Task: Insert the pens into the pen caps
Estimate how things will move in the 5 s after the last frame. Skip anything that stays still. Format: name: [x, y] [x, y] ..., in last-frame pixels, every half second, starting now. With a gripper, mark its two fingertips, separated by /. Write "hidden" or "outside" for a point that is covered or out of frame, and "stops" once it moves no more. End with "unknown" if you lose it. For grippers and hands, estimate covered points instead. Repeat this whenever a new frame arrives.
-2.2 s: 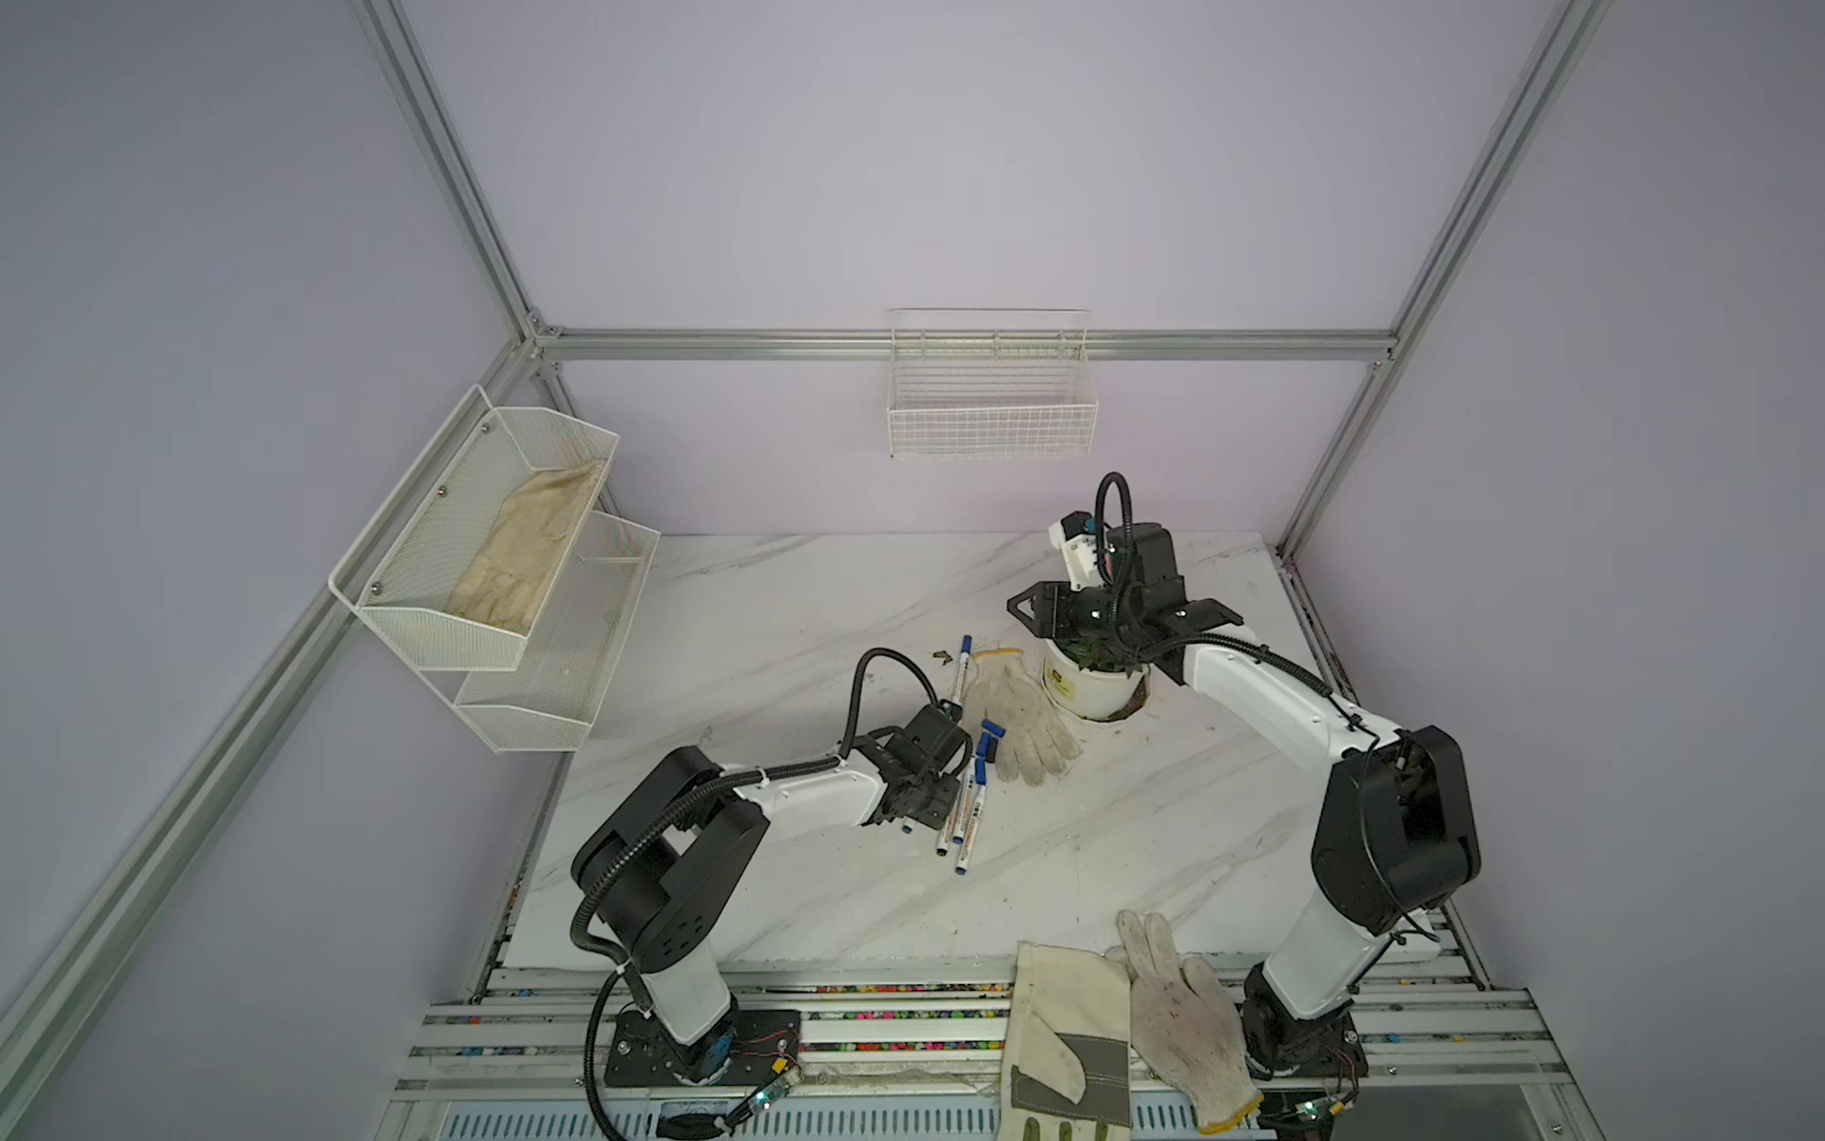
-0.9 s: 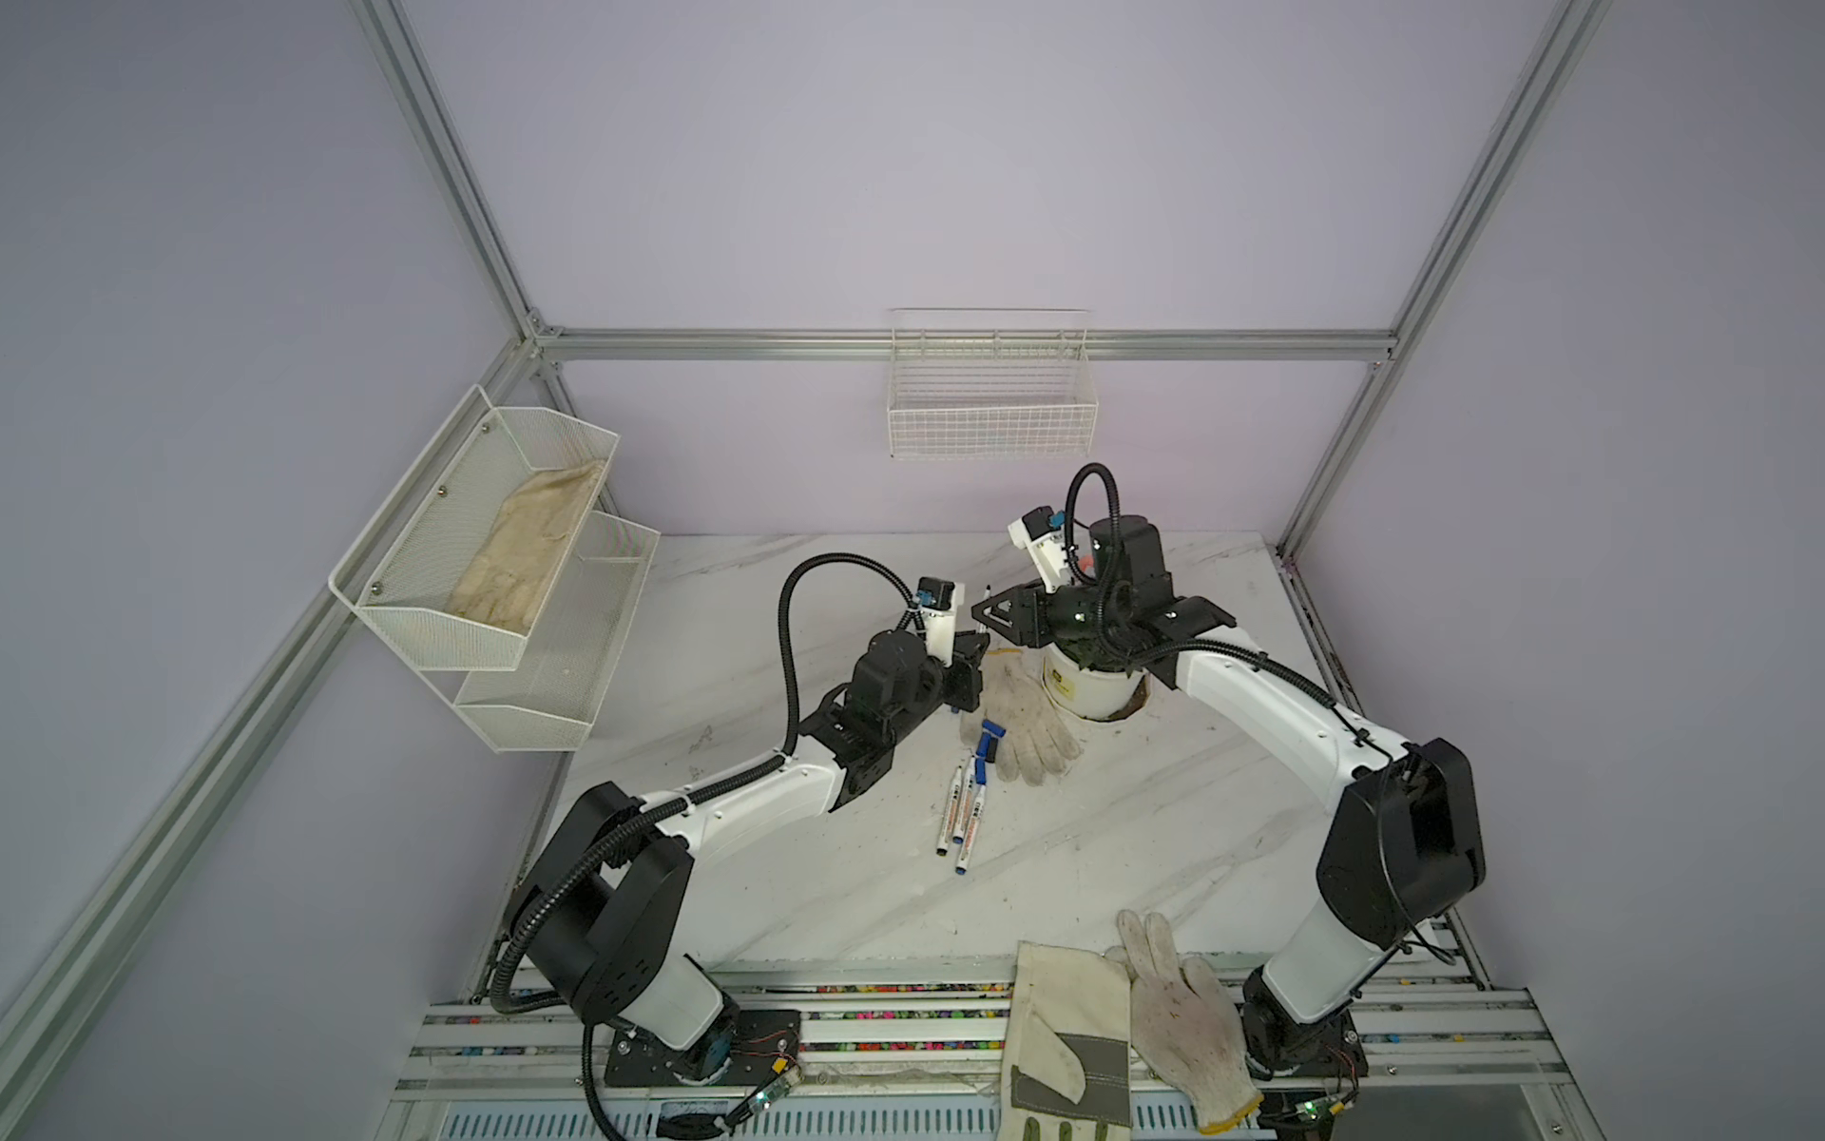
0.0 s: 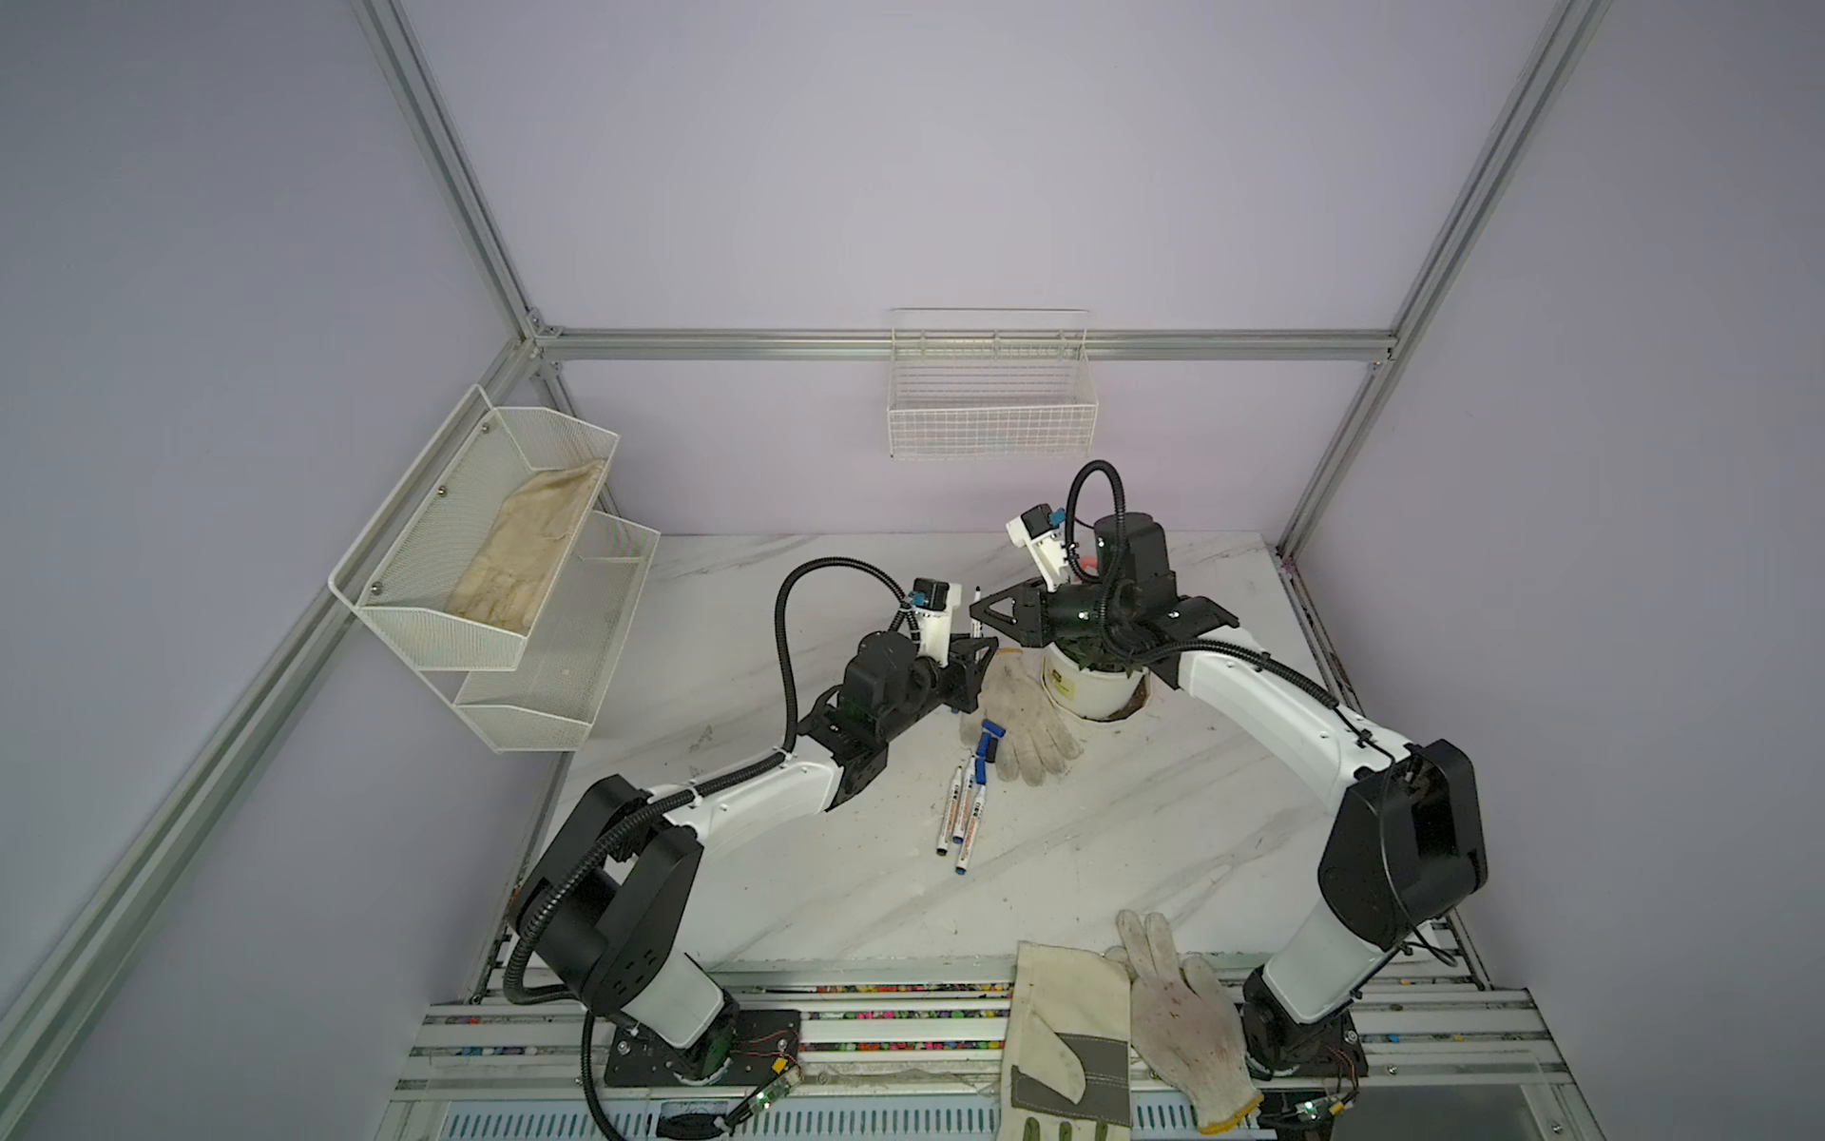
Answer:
white marker pen: [978, 628] [976, 628] [943, 636] [935, 651] [935, 662] [932, 666] [934, 673] [942, 685] [958, 693] [973, 691] [975, 682]
blue pen cap: [992, 727] [992, 727] [992, 727] [992, 727] [992, 727] [992, 727] [991, 726] [991, 685] [991, 599] [978, 617] [978, 622]
robot's left gripper: [986, 639]/[997, 643] [991, 645]/[997, 647] [965, 641]/[971, 642] [942, 659]/[948, 659] [944, 680]/[950, 681] [941, 682]/[947, 683] [942, 686]/[948, 687] [948, 701]/[953, 702] [964, 711]/[969, 713] [982, 702]/[987, 705] [984, 695]/[990, 698]
robot's right gripper: [972, 610]/[976, 608] [972, 612]/[976, 611] [978, 628]/[996, 622] [972, 726]/[992, 717] [981, 724]/[1000, 714] [987, 727]/[999, 721] [990, 721]/[998, 716] [982, 676]/[987, 674] [987, 603]/[991, 601] [978, 615]/[981, 614] [977, 618]/[981, 616]

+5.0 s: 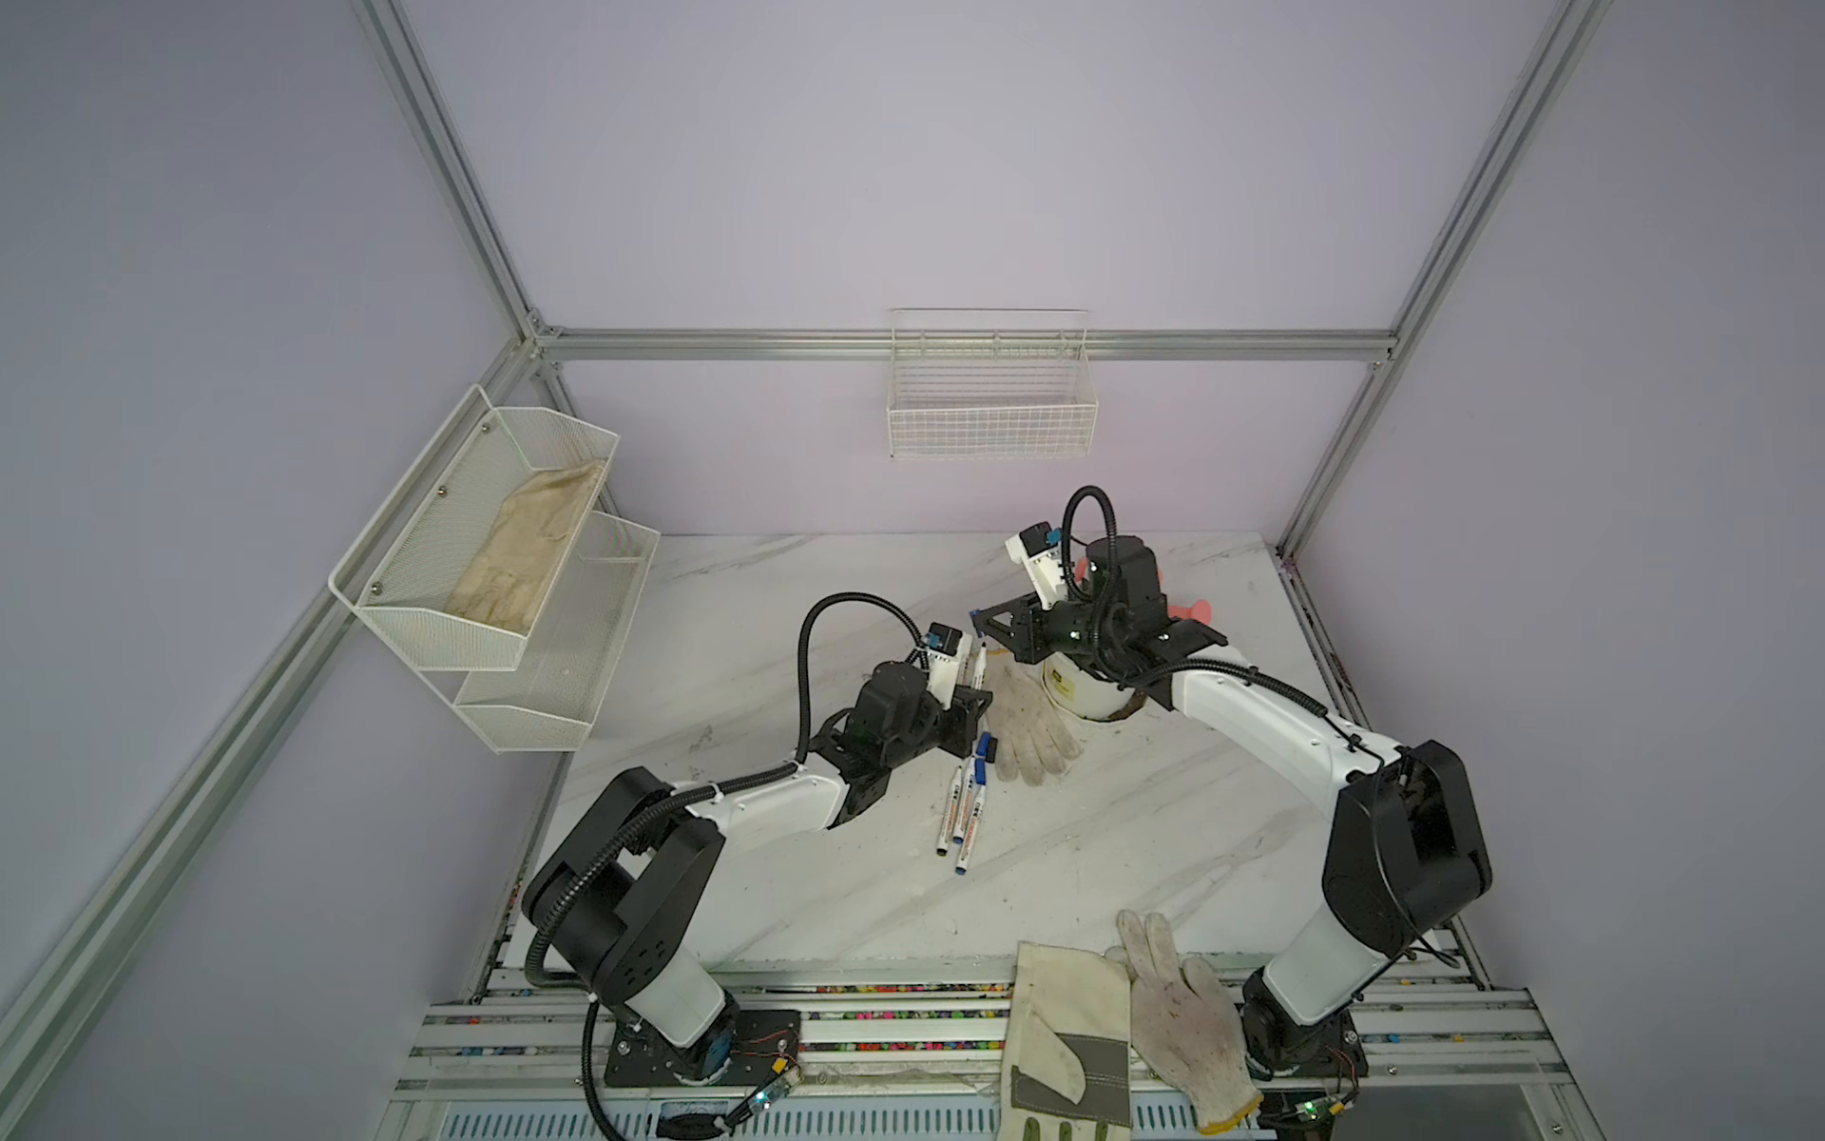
white marker pen: [975, 682] [975, 675] [977, 667] [980, 655] [979, 641] [976, 628] [981, 633] [984, 638] [985, 648] stops
robot's left gripper: [984, 695]/[990, 698] [986, 688]/[992, 691] [987, 676]/[993, 678] [993, 662]/[998, 663] [990, 644]/[995, 646] [989, 637]/[994, 640] [993, 641]/[999, 643] [995, 644]/[1000, 647] stops

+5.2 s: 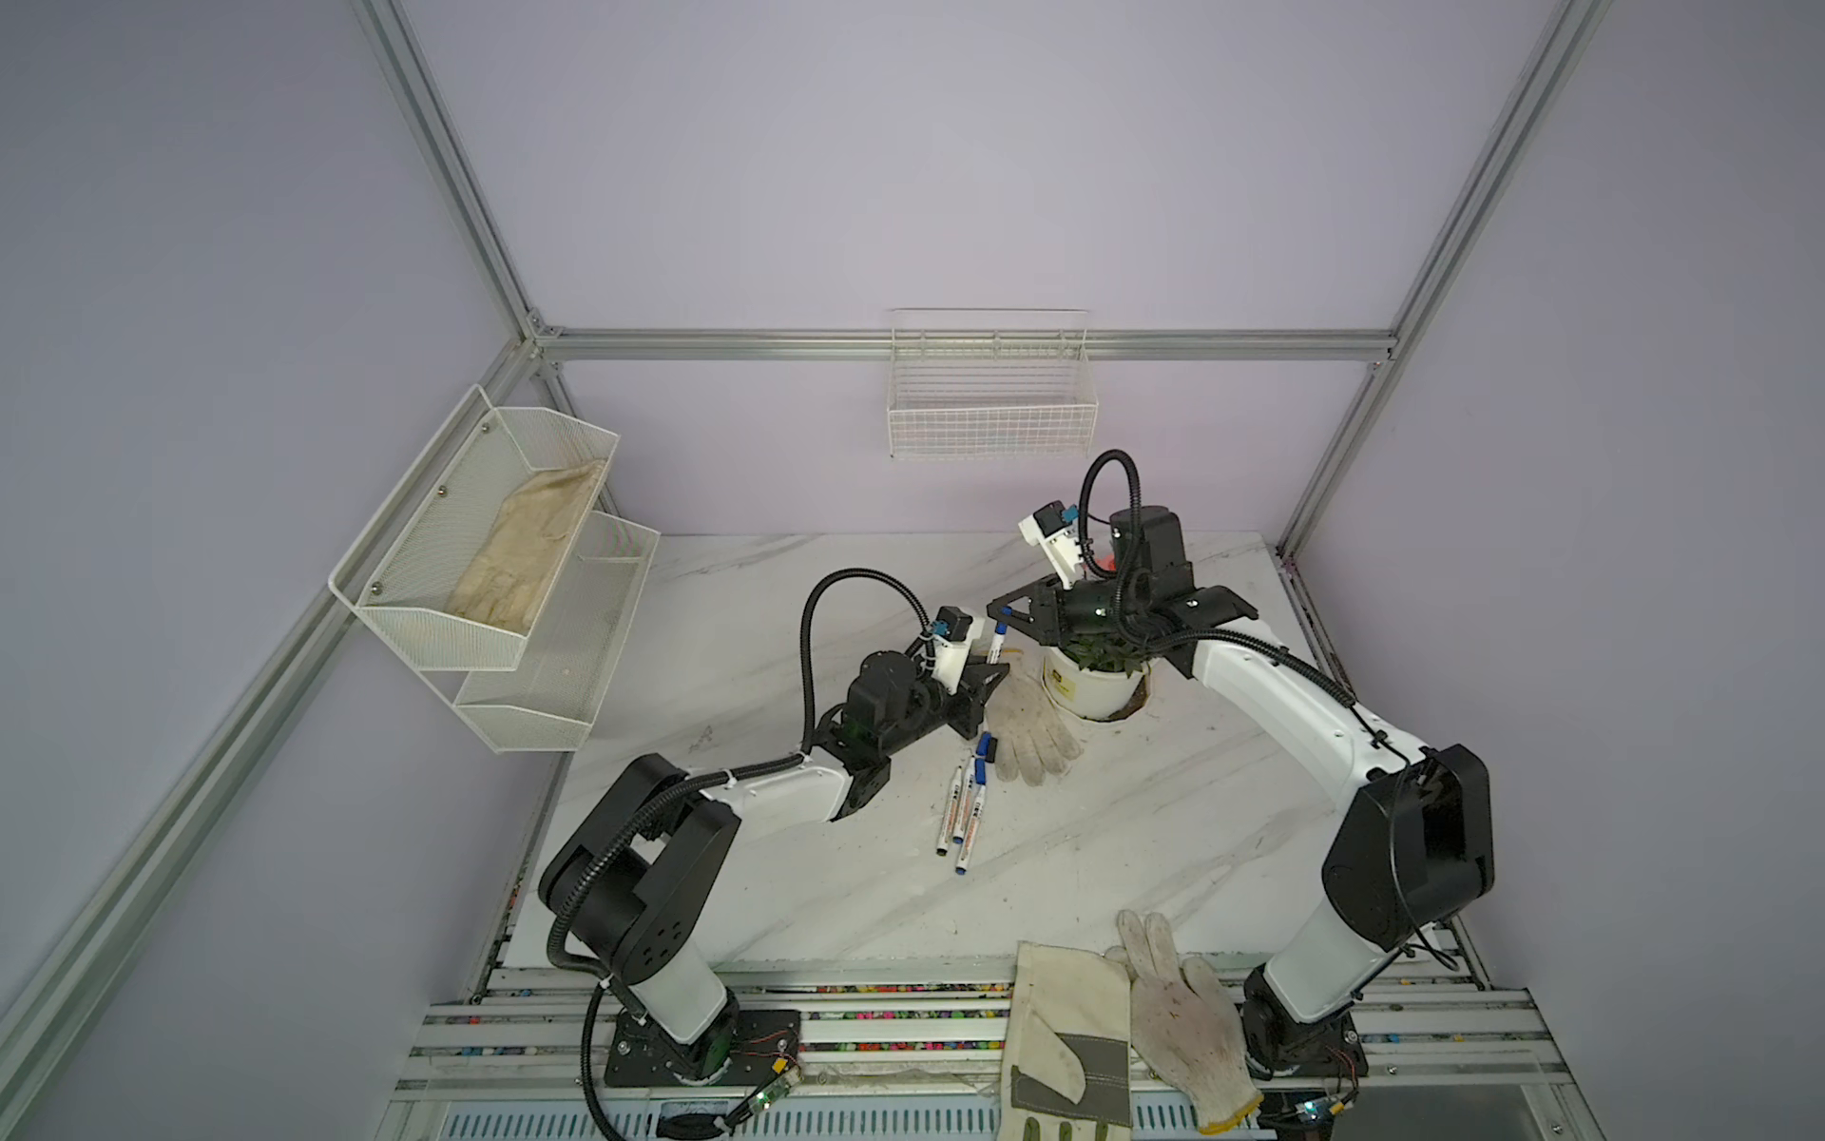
white marker pen: [992, 656] [995, 648] [994, 637] [988, 634] [954, 646] [922, 656] [911, 659] [910, 659] [912, 661] [917, 669] [934, 681]
blue pen cap: [1001, 619] [1003, 611] [1000, 599] [997, 622] [995, 707] [995, 707] [991, 703] [983, 694] [982, 687] [979, 671] [962, 630]
robot's left gripper: [1001, 661]/[1006, 665] [1006, 657]/[1011, 660] [1006, 647]/[1010, 650] [1006, 646]/[1011, 649] [962, 654]/[968, 656] [926, 664]/[932, 664] [919, 664]/[924, 665] [918, 667]/[924, 668] [919, 667]/[925, 669] [927, 675]/[932, 676] [937, 699]/[942, 701]
robot's right gripper: [991, 610]/[995, 608] [990, 621]/[997, 617] [990, 612]/[1002, 606] [996, 589]/[1007, 583] [1005, 621]/[1020, 618] [976, 718]/[994, 713] [980, 703]/[999, 699] [973, 693]/[994, 689] [975, 691]/[993, 688] [982, 677]/[989, 676] [960, 601]/[966, 598]

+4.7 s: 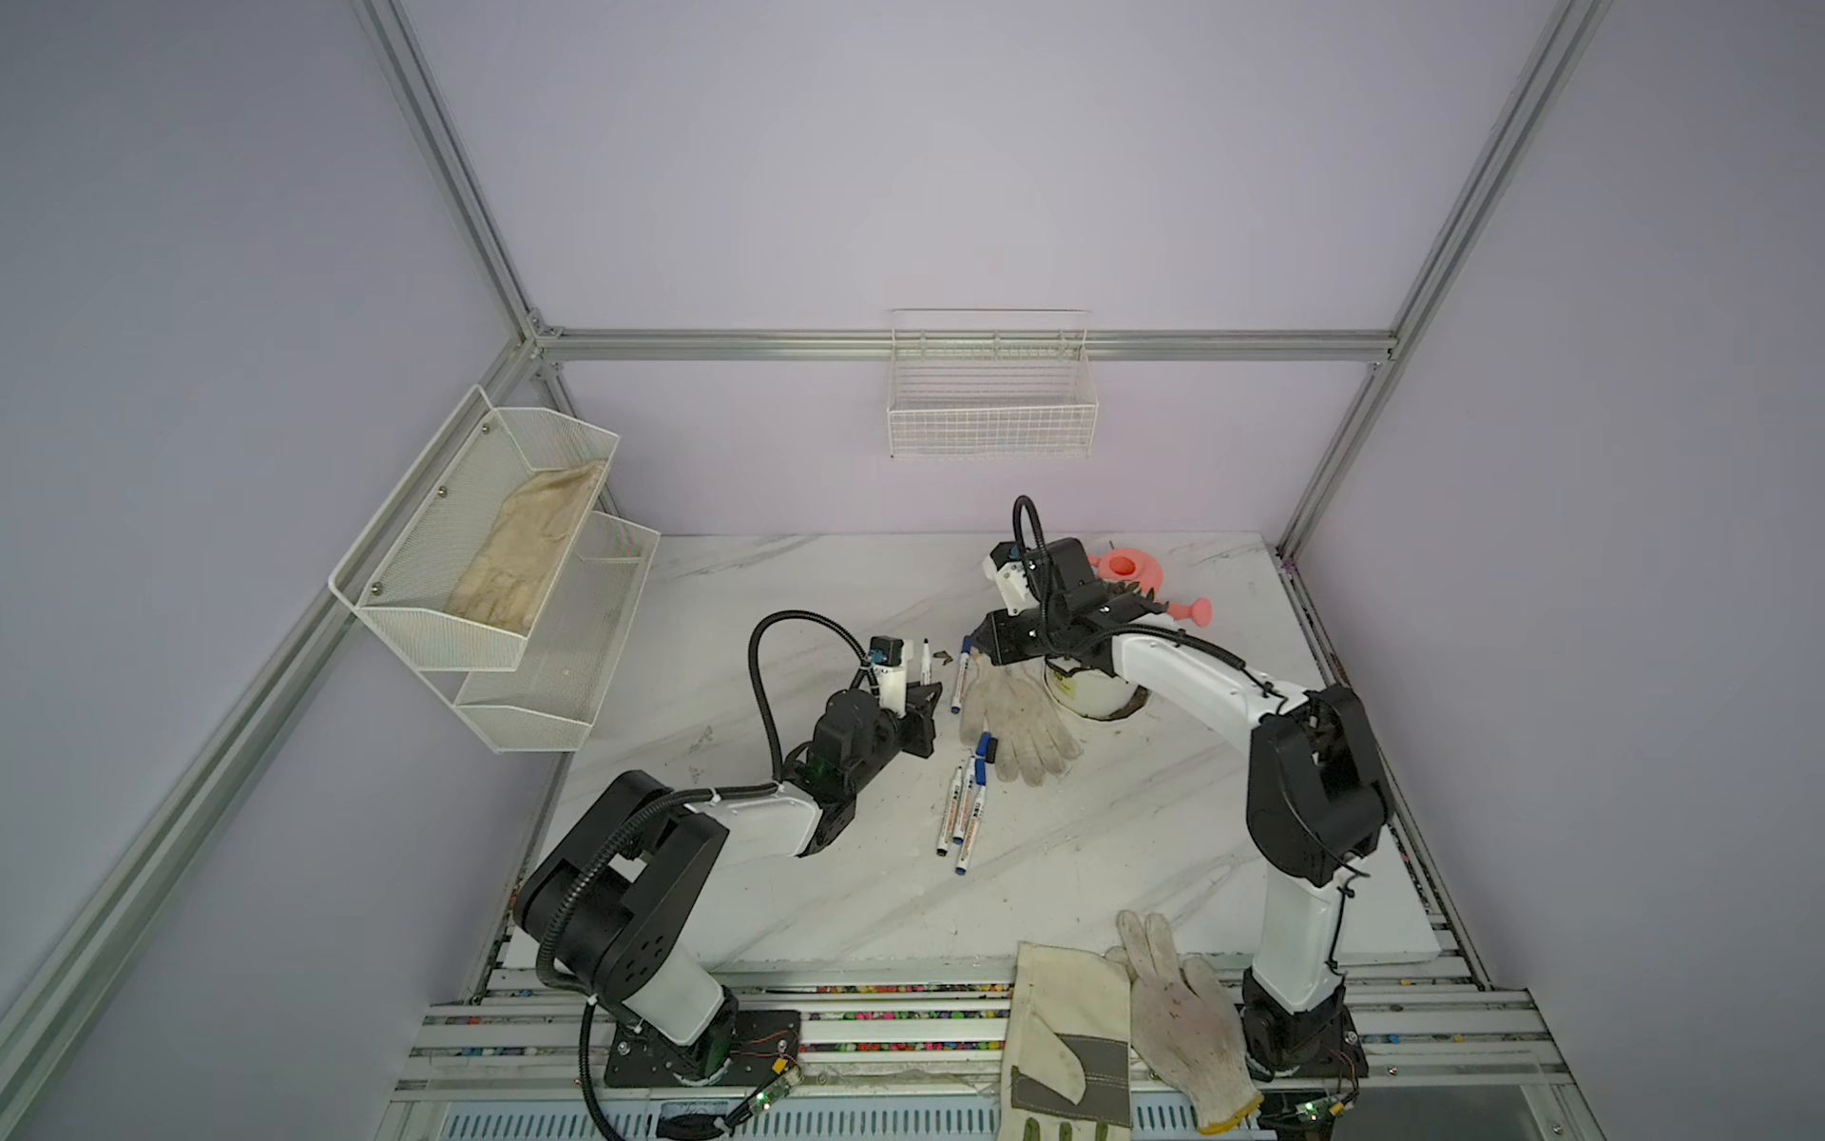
white marker pen: [927, 676] [939, 684] [946, 685] [947, 683] [948, 677] [960, 677] [968, 672] [959, 634] [960, 620] [965, 623] [968, 636]
blue pen cap: [969, 642] [957, 621] [950, 624] [946, 634] [944, 636] [956, 638] [967, 635] [959, 599] [960, 584] [965, 588] [970, 602]
robot's left gripper: [933, 686]/[938, 687] [943, 700]/[949, 702] [958, 698]/[963, 700] [959, 695]/[964, 697] [958, 686]/[964, 688] [972, 677]/[977, 679] [979, 678]/[984, 681] [970, 626]/[976, 629] stops
robot's right gripper: [973, 639]/[980, 637] [955, 607]/[961, 605] [948, 623]/[953, 620] [943, 633]/[948, 630] [940, 638]/[944, 635] [953, 634]/[956, 632] [965, 641]/[968, 638] [967, 611]/[979, 602] [964, 558]/[985, 543] [942, 579]/[953, 572] [951, 593]/[956, 589]

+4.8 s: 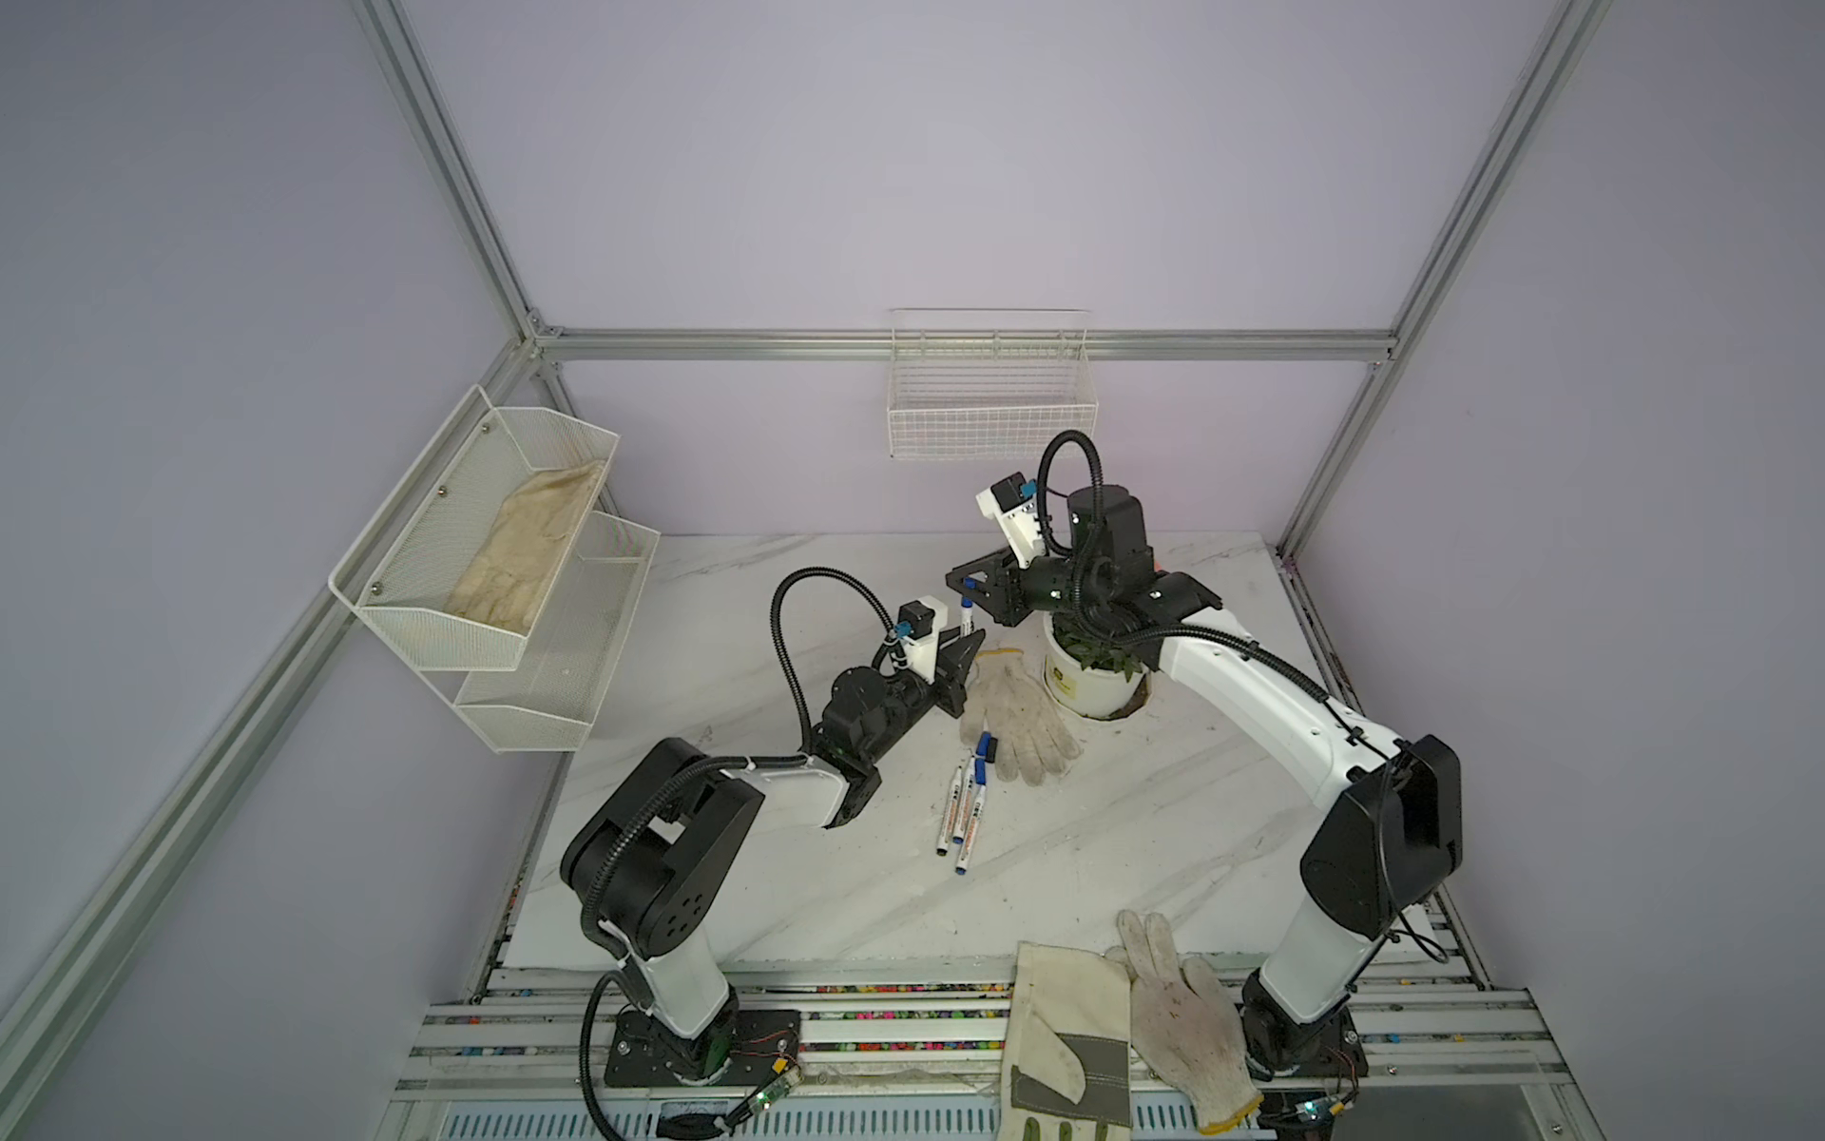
robot's right gripper: [947, 580]/[953, 576] [954, 622]/[958, 618] [960, 618]/[964, 615] [971, 589]/[975, 586] [973, 589]/[979, 585] [960, 612]/[967, 606] [959, 600]/[966, 594] [965, 601]/[971, 597] [983, 623]/[1001, 615] [1016, 572]/[1041, 566] [1017, 570]/[1042, 568]

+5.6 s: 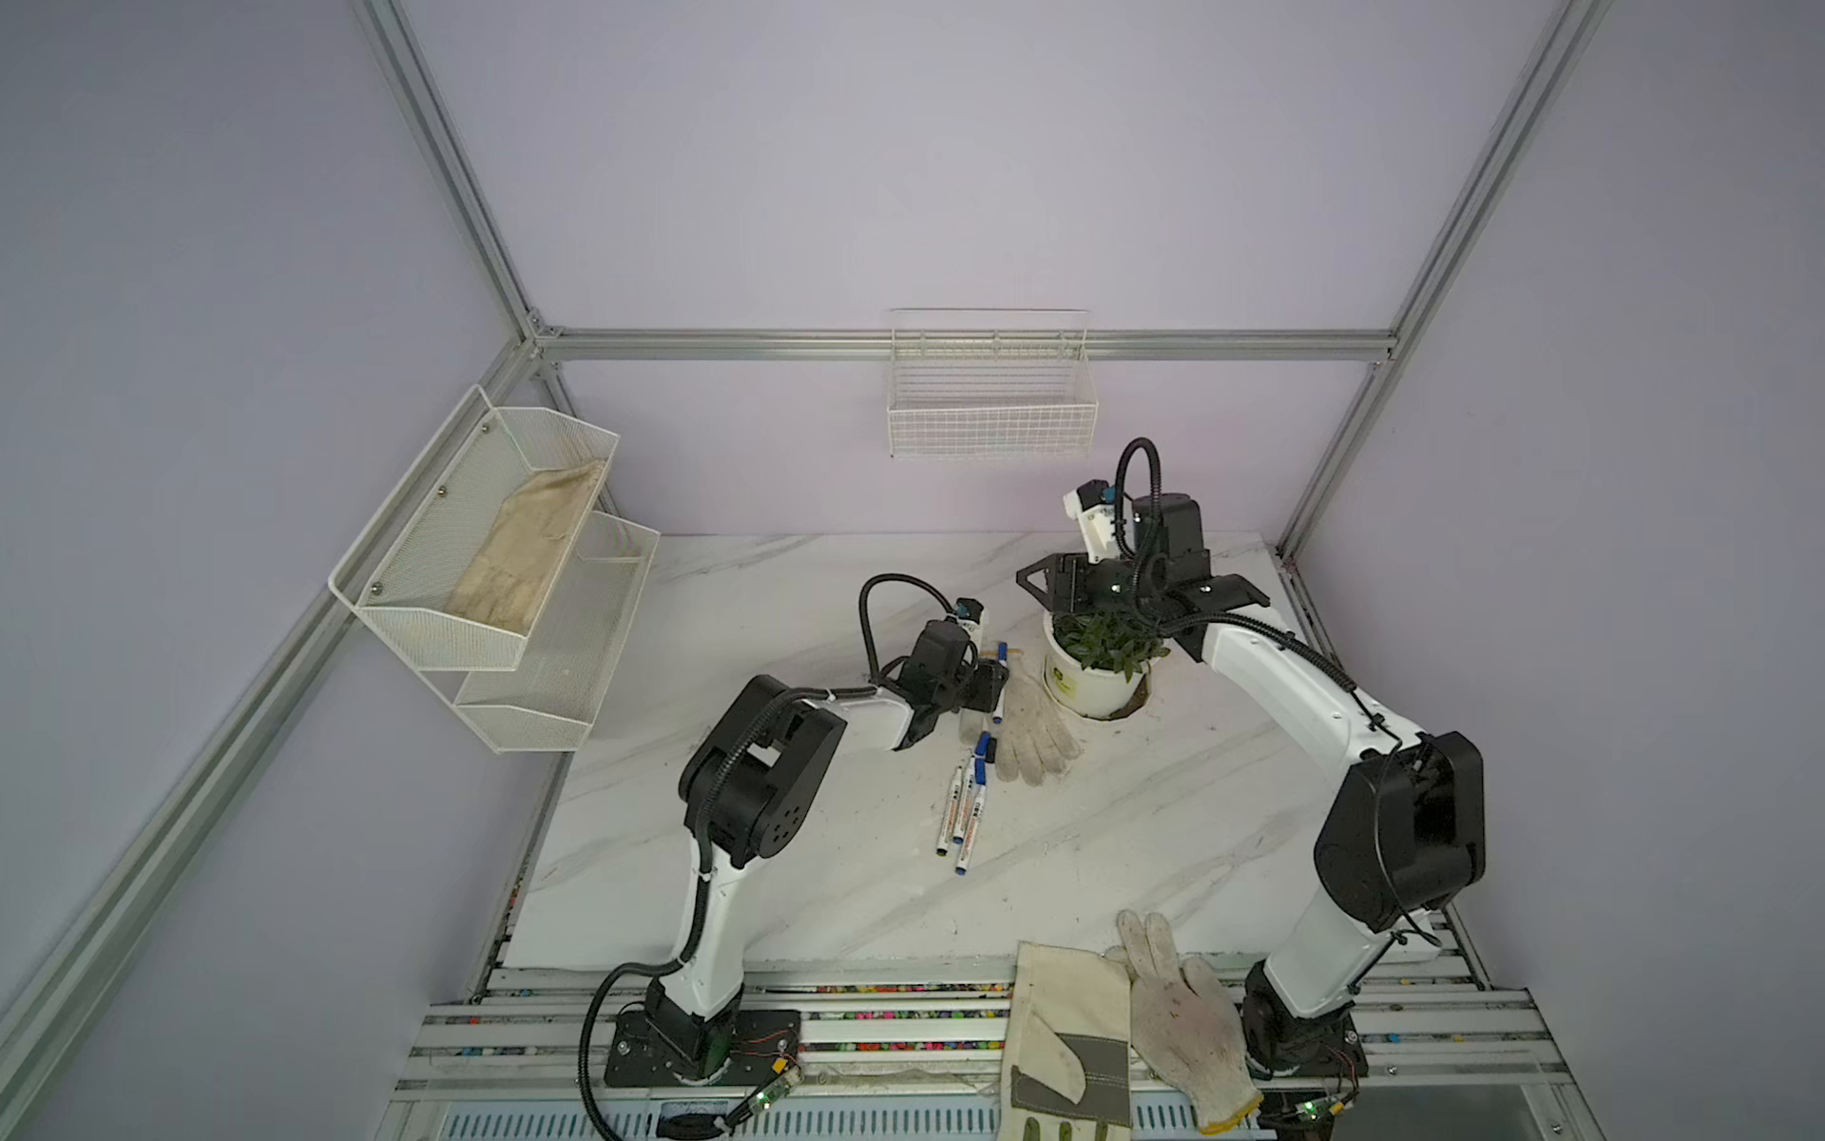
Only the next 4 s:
white marker pen: [950, 810] [950, 810] [950, 810] [953, 797] [958, 733] [963, 669] [978, 648] [995, 639] [997, 635]
robot's left gripper: [988, 671]/[1009, 675] [978, 670]/[1003, 678] [938, 776]/[962, 791] [937, 797]/[955, 808] [931, 805]/[935, 808] [948, 693]/[953, 694] [983, 626]/[988, 627] [996, 627]/[1001, 629] [992, 628]/[1008, 633]
robot's right gripper: [1020, 574]/[1046, 573] [1023, 577]/[1050, 575] [1024, 577]/[1051, 575] [1024, 577]/[1051, 575] [1025, 577]/[1052, 575] [1019, 595]/[1044, 593] [983, 614]/[1004, 611] [976, 608]/[983, 607] [972, 605]/[977, 605]

